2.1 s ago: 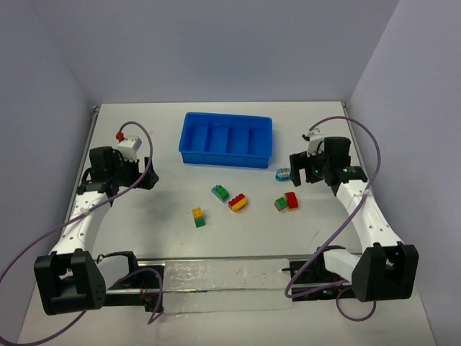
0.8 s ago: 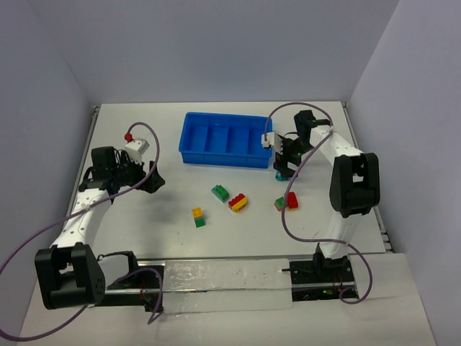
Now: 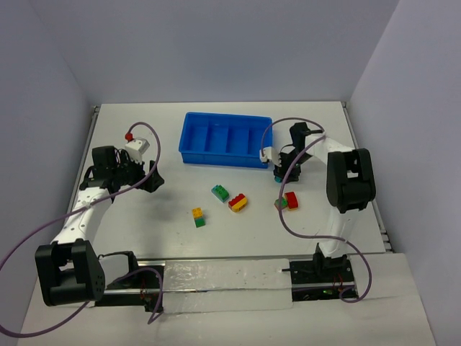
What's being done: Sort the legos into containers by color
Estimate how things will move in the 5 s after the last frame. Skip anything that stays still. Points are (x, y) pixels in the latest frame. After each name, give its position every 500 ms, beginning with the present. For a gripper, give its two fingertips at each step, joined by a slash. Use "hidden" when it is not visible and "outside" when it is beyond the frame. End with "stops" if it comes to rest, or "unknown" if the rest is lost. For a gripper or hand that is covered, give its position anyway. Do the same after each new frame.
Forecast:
teal rounded lego: (282, 176) (285, 172) (254, 128) (259, 133) (268, 130) (271, 128) (269, 131) (268, 134) stops
robot's left gripper: (145, 173)/(164, 180) (145, 171)/(164, 178) (141, 168)/(160, 173) (140, 167)/(160, 172) (140, 167)/(160, 172) (140, 167)/(160, 172) (140, 167)/(160, 172) (139, 164)/(159, 169) (153, 161)/(168, 176) (209, 174)/(204, 196) (227, 181)/(218, 197)
robot's right gripper: (284, 183)/(283, 173) (286, 174)/(287, 163) (253, 136)/(260, 128) (254, 143)/(262, 137) (268, 134)/(276, 127) (267, 131)/(275, 124) (264, 132)/(273, 125) (264, 133)/(275, 124) (260, 123)/(279, 110) (277, 152)/(297, 144) (283, 151)/(303, 143)

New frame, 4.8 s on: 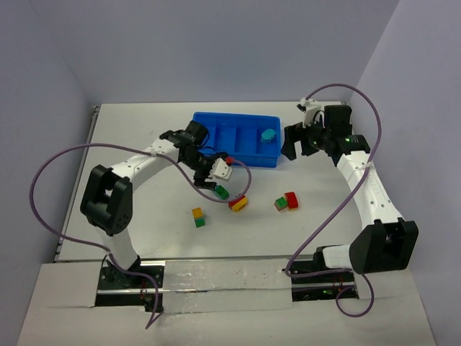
green lego brick: (222, 192) (222, 193) (221, 194) (226, 164) (226, 159) (226, 158) (226, 158) (204, 133) (188, 116) stops
teal rectangular lego brick: (219, 194) (219, 194) (219, 196) (224, 168) (226, 166) (226, 166) (226, 166) (239, 161) (257, 142) (262, 130) (263, 125)
robot's left gripper: (223, 173)/(215, 191) (226, 189)/(217, 203) (223, 193)/(219, 200) (229, 164)/(228, 172) (224, 156)/(224, 161) (226, 154)/(226, 159) (226, 155)/(225, 160) (199, 131)/(201, 134) (185, 114)/(190, 117) stops
robot's right gripper: (282, 151)/(302, 142) (284, 152)/(304, 145) (286, 155)/(306, 147) (279, 155)/(297, 147) (242, 164)/(249, 147) (229, 165)/(233, 152) (229, 161)/(229, 157) (237, 164)/(238, 159) (259, 126)/(265, 121) (263, 127)/(270, 123) (261, 122)/(268, 118)

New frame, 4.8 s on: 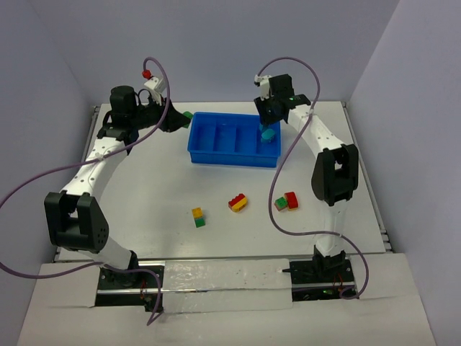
green lego brick: (187, 118) (186, 118) (185, 118) (183, 118) hidden hidden hidden hidden (208, 130) stops
robot's left gripper: (185, 116)/(190, 120) (183, 116)/(189, 119) (183, 116)/(188, 119) (180, 117)/(187, 120) (192, 116)/(199, 119) (198, 114)/(205, 117) (201, 116)/(208, 119) (198, 116)/(210, 121) (199, 108)/(212, 114) (191, 114)/(205, 125) (189, 135)/(202, 143)
robot's right gripper: (262, 122)/(269, 119) (260, 123)/(267, 119) (258, 123)/(267, 119) (252, 124)/(270, 117) (255, 99)/(277, 92) (260, 100)/(282, 95) (259, 102)/(280, 97) (258, 104)/(279, 99) (260, 117)/(280, 110) (275, 173)/(288, 159) (270, 204)/(280, 193)

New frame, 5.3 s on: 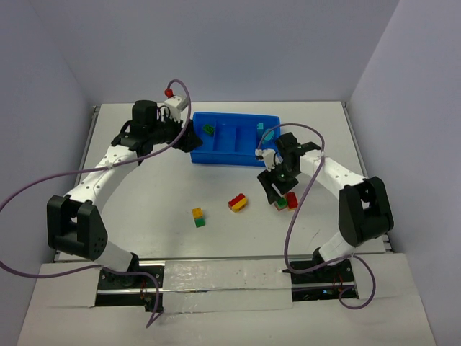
small green square lego: (281, 203) (281, 203) (281, 203) (265, 176) (247, 166) (238, 163) (239, 163) (244, 159) (255, 151) (264, 143) (268, 138)
small red square lego: (280, 206) (280, 206) (280, 206) (262, 179) (242, 169) (233, 166) (234, 165) (232, 167) (230, 168) hidden hidden
robot's left gripper: (189, 135)/(202, 142) (187, 135)/(201, 142) (187, 135)/(201, 143) (192, 145)/(205, 155) (220, 153)/(225, 170) (225, 156)/(230, 174) (233, 161)/(236, 172) (233, 161)/(236, 170) (223, 170)/(226, 178) (226, 121)/(233, 126) (222, 124)/(229, 127)
robot's right gripper: (269, 203)/(281, 194) (273, 207)/(285, 198) (277, 207)/(284, 202) (262, 175)/(267, 171) (241, 167)/(244, 167) (238, 163)/(240, 164) (238, 162)/(239, 164) (239, 161)/(241, 163) (256, 150)/(258, 153) (263, 142)/(267, 143) (268, 139)/(273, 139)

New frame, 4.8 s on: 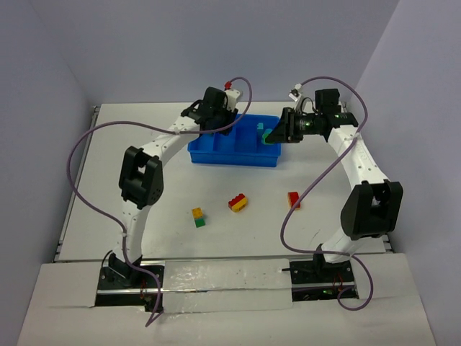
small green square lego: (267, 138) (269, 137) (269, 137) (269, 137) (269, 137) (258, 141) (243, 146) (240, 150) (213, 133) hidden hidden
robot's left gripper: (224, 126)/(231, 130) (220, 127)/(227, 129) (221, 127)/(228, 130) (220, 128)/(230, 131) (219, 121)/(233, 126) (225, 117)/(235, 134) (237, 138)/(241, 158) (241, 148)/(243, 156) (213, 131)/(218, 137) (200, 126)/(207, 128) (203, 120)/(210, 122)
robot's right gripper: (266, 140)/(271, 140) (268, 138)/(273, 139) (268, 138)/(273, 139) (268, 139)/(273, 139) (268, 139)/(273, 139) (258, 139)/(261, 141) (241, 146)/(242, 149) (238, 148)/(238, 152) (251, 134)/(255, 142) (275, 149)/(292, 149) (285, 158)/(303, 156)

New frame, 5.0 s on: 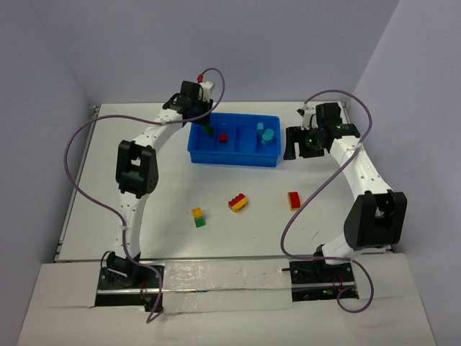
red and yellow lego stack: (294, 200) (294, 200) (294, 200) (294, 201) (294, 199) (283, 189) (252, 176) (243, 176) stops
robot's left gripper: (203, 120)/(210, 122) (200, 118)/(213, 123) (197, 110)/(211, 116) (194, 115)/(209, 121) (195, 121)/(210, 126) (207, 136)/(220, 144) (227, 153)/(229, 165) (236, 164)/(234, 176) (238, 170)/(237, 176) stops
robot's right gripper: (284, 158)/(303, 156) (290, 174)/(307, 172) (287, 187)/(304, 183) (288, 196)/(303, 193) (292, 199)/(299, 197) (282, 181)/(288, 178) (254, 168)/(257, 165) (246, 174)/(247, 170) (245, 174)/(246, 170) (244, 174)/(245, 169) (242, 177)/(246, 165)

